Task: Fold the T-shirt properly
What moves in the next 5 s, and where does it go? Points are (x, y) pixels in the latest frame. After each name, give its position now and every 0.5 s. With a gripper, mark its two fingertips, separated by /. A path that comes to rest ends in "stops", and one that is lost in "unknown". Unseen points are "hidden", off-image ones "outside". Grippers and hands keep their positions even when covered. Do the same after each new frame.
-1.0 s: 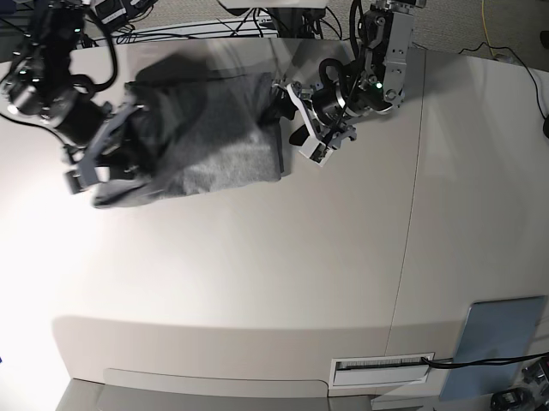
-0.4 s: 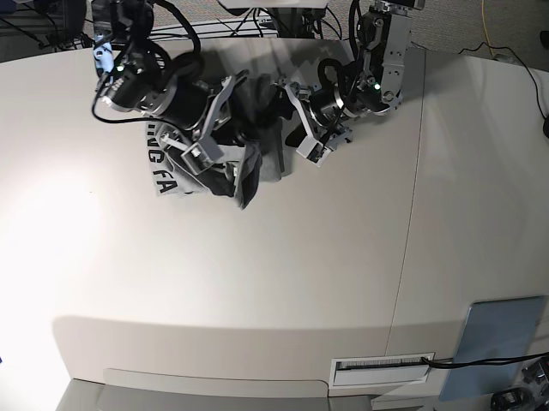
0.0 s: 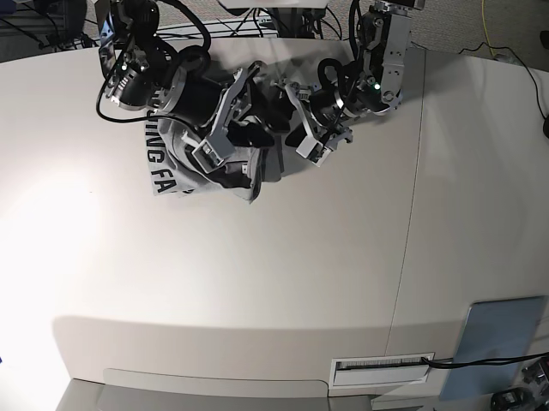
gray T-shirt with black lettering: (214, 137) (214, 137) (214, 137) (214, 136) (214, 134) (216, 130) (217, 129) (214, 131) (211, 132) (253, 141) (273, 139)
robot's left gripper: (291, 141)/(266, 126) (291, 141)/(266, 126) (291, 141)/(266, 126) (291, 141)/(266, 126) (292, 143)/(266, 127) (300, 143)/(275, 128) (331, 146)/(311, 134) (239, 96)/(235, 91) (254, 93)/(250, 90) (325, 173)/(321, 171) (327, 190)/(322, 188)
robot's right gripper: (287, 116)/(274, 129) (221, 116)/(205, 129) (213, 112)/(204, 119) (250, 106)/(249, 108) (267, 67)/(266, 69) (277, 56)/(270, 71) (186, 161)/(178, 167) (177, 202)/(177, 202) (168, 177)/(168, 177) (194, 111)/(194, 111) (216, 88)/(216, 88)

